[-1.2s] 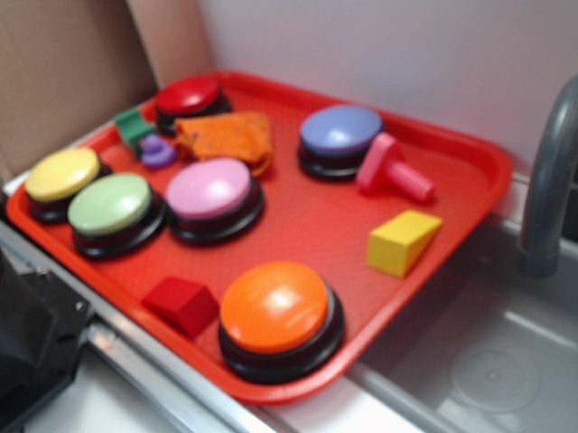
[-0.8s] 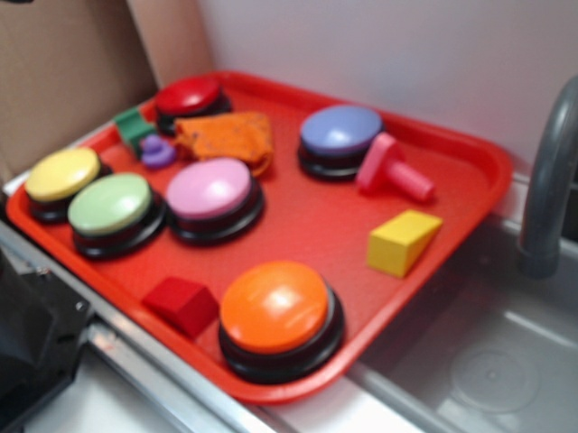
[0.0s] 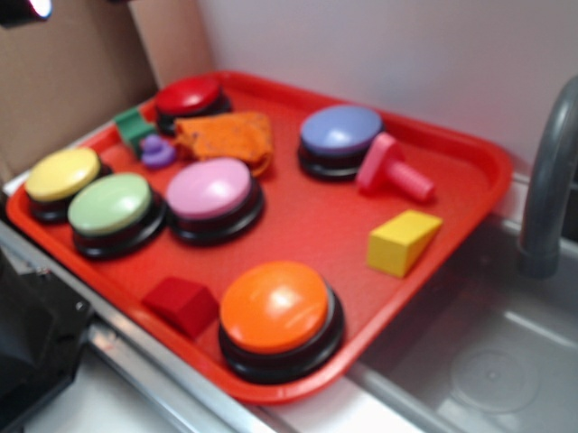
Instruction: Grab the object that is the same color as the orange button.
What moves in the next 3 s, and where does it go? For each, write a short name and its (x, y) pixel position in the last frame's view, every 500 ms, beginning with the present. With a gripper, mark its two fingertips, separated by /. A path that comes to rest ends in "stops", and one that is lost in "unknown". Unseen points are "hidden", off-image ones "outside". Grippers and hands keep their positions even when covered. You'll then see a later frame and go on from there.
black robot gripper: (45, 20)/(123, 2) (112, 58)/(174, 38) (160, 107)/(214, 90) (185, 143)/(234, 125) (193, 158)/(234, 141) (192, 153)/(221, 140) (182, 140)/(210, 132)

